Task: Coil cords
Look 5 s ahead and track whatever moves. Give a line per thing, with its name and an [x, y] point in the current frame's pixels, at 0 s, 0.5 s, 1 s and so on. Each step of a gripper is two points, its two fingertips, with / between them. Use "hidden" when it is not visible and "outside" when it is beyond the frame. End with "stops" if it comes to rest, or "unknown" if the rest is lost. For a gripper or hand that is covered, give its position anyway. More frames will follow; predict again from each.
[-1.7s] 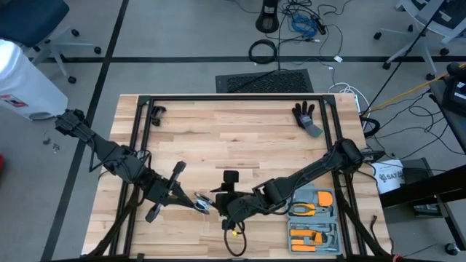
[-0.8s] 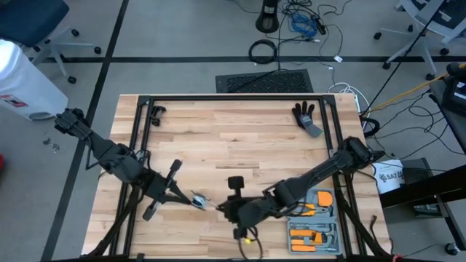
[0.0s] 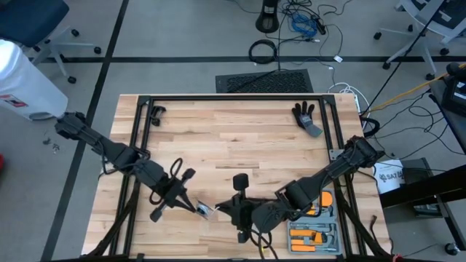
black spool: [205, 210] [209, 219] [211, 225] [208, 230] [205, 234] [203, 236] [201, 239] [199, 241] [196, 244] [202, 236] [206, 233]
white cord: [207, 212] [210, 218] [211, 223] [208, 228] [204, 232] [202, 233] [200, 235] [199, 233] [196, 240] [205, 237] [208, 234]
robot's left gripper: [194, 210]/[194, 210] [200, 220]/[200, 220] [203, 225]/[203, 225] [197, 230]/[197, 231] [196, 233]/[196, 233] [193, 235]/[193, 235] [188, 238]/[188, 238] [187, 239]/[187, 239] [184, 241]/[184, 241] [190, 235]/[190, 235] [193, 233]/[193, 233]
robot's right gripper: [216, 205]/[216, 205] [211, 204]/[211, 204] [206, 208]/[206, 208] [203, 215]/[203, 215] [199, 216]/[199, 216] [202, 221]/[200, 215] [208, 212]/[206, 204] [222, 205]/[222, 197] [222, 208]/[221, 199] [222, 218]/[223, 210] [227, 224]/[227, 223]

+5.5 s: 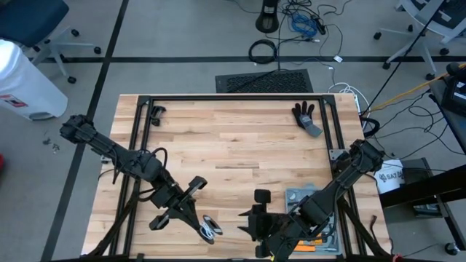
black spool: [210, 229] [214, 224] [217, 220] [217, 220] [218, 220] [218, 218] [220, 211] [221, 205] [217, 210] [212, 215] [210, 219]
white cord: [211, 231] [214, 226] [218, 221] [218, 221] [218, 221] [219, 220] [221, 216] [223, 211] [218, 216] [213, 220] [211, 220]
robot's left gripper: [198, 229]/[198, 229] [201, 226]/[201, 226] [206, 220]/[206, 220] [206, 220]/[206, 220] [207, 220]/[207, 220] [207, 220]/[207, 220] [207, 220]/[207, 220] [212, 206]/[212, 206] [209, 209]/[209, 209] [204, 214]/[204, 214] [201, 217]/[201, 218]
robot's right gripper: [239, 225]/[239, 216] [226, 226]/[227, 215] [223, 216]/[225, 208] [228, 216]/[231, 209] [231, 216]/[233, 208] [231, 216]/[233, 208] [231, 208]/[232, 208] [230, 231]/[230, 231] [233, 230]/[233, 230] [224, 217]/[224, 217] [217, 207]/[217, 207]

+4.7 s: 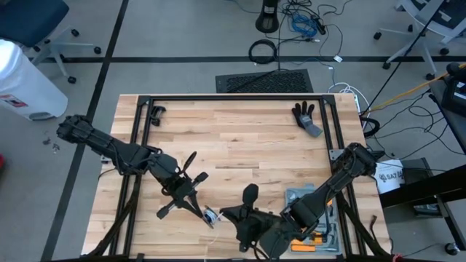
black spool: [210, 217] [210, 219] [211, 222] [211, 227] [211, 228] [209, 231] [204, 236] [204, 231] [220, 197] stops
white cord: [211, 222] [211, 220] [211, 220] [210, 223] [210, 223] [207, 220] [204, 220] [203, 219] [217, 197] stops
robot's left gripper: [201, 216]/[201, 216] [201, 219]/[201, 219] [204, 221]/[204, 221] [202, 225]/[202, 225] [202, 225]/[202, 225] [198, 230]/[198, 230] [192, 235]/[192, 235] [193, 233]/[193, 233] [210, 197]/[210, 197] [207, 203]/[207, 203] [208, 202]/[208, 202]
robot's right gripper: [221, 211]/[221, 211] [212, 202]/[212, 202] [205, 207]/[205, 207] [204, 210]/[204, 208] [207, 213]/[206, 207] [208, 193]/[208, 190] [210, 177]/[210, 176] [211, 182]/[211, 182] [224, 187]/[224, 179] [239, 188]/[240, 179] [240, 202]/[244, 193]

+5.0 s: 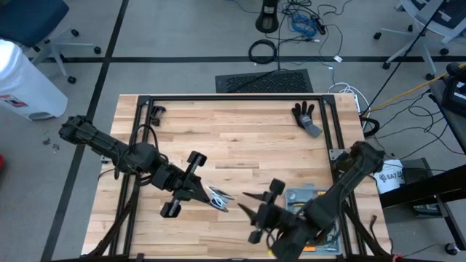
black spool: [220, 199] [220, 199] [221, 199] [221, 199] [221, 199] [223, 198] [225, 198] [226, 201] [225, 207] [221, 215] [220, 218]
white cord: [217, 199] [218, 199] [218, 199] [218, 199] [219, 200] [222, 200] [224, 201] [228, 207] [231, 215] [230, 220] [229, 222]
robot's left gripper: [208, 202]/[208, 202] [209, 201]/[209, 201] [210, 201]/[210, 201] [210, 201]/[210, 201] [209, 202]/[209, 202] [209, 203]/[209, 203] [211, 203]/[211, 203] [216, 203]/[215, 203] [215, 209]/[215, 210] [212, 215]/[212, 215] [210, 218]/[210, 218]
robot's right gripper: [240, 202]/[244, 193] [224, 202]/[230, 194] [216, 200]/[222, 193] [210, 201]/[216, 193] [212, 196]/[213, 196] [209, 203]/[209, 203] [221, 217]/[221, 217] [237, 236]/[237, 236] [245, 241]/[245, 241] [256, 232]/[256, 232] [260, 234]/[260, 234]

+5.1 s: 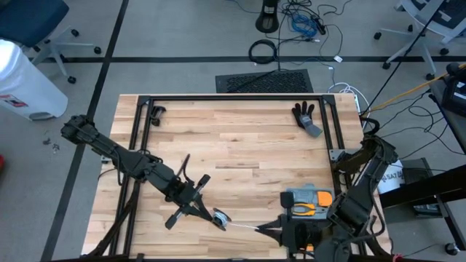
black spool: [221, 219] [219, 227] [217, 232] [215, 235] [214, 236] [213, 237] [215, 233] [216, 231] [216, 230] [216, 225] [216, 221]
white cord: [229, 222] [221, 226] [216, 230] [213, 232] [211, 235] [211, 236] [212, 233] [212, 231] [211, 229] [211, 222] [210, 217]
robot's left gripper: [211, 220]/[211, 220] [211, 227]/[211, 227] [207, 233]/[207, 233] [205, 236]/[205, 236] [201, 240]/[201, 240] [203, 237]/[203, 237] [204, 232]/[204, 232] [204, 232]/[204, 232] [204, 233]/[204, 233] [201, 231]/[201, 231] [204, 222]/[204, 222]
robot's right gripper: [257, 229]/[257, 229] [233, 213]/[233, 213] [215, 218]/[215, 218] [213, 218]/[213, 218] [209, 219]/[209, 219] [209, 223]/[209, 223] [214, 227]/[214, 225] [223, 227]/[222, 219] [238, 230]/[240, 221] [239, 223]/[244, 217] [216, 213]/[220, 205]

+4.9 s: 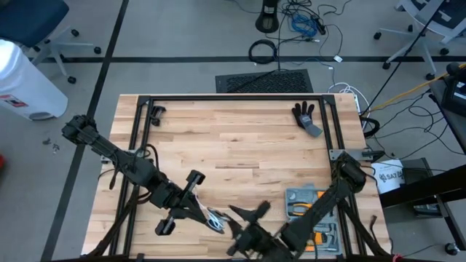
black spool: [216, 221] [213, 223] [209, 228] [204, 235] [200, 239] [200, 239] [199, 239] [198, 238] [204, 235] [206, 228] [209, 222]
white cord: [210, 217] [207, 219] [203, 223] [199, 230] [195, 234] [195, 234] [194, 234] [194, 234] [200, 233] [205, 228] [210, 223]
robot's left gripper: [205, 223]/[205, 223] [202, 222]/[202, 222] [196, 229]/[196, 229] [192, 234]/[192, 234] [188, 239]/[188, 239] [187, 239]/[187, 239] [187, 239]/[187, 239] [185, 238]/[185, 238] [192, 235]/[192, 235] [194, 226]/[194, 226] [198, 223]/[198, 223]
robot's right gripper: [226, 212]/[231, 205] [190, 208]/[194, 199] [190, 201]/[194, 192] [184, 204]/[187, 194] [180, 204]/[182, 195] [179, 207]/[180, 198] [177, 206]/[178, 198] [180, 208]/[180, 207] [194, 218]/[194, 218] [210, 228]/[210, 228] [222, 237]/[222, 237]

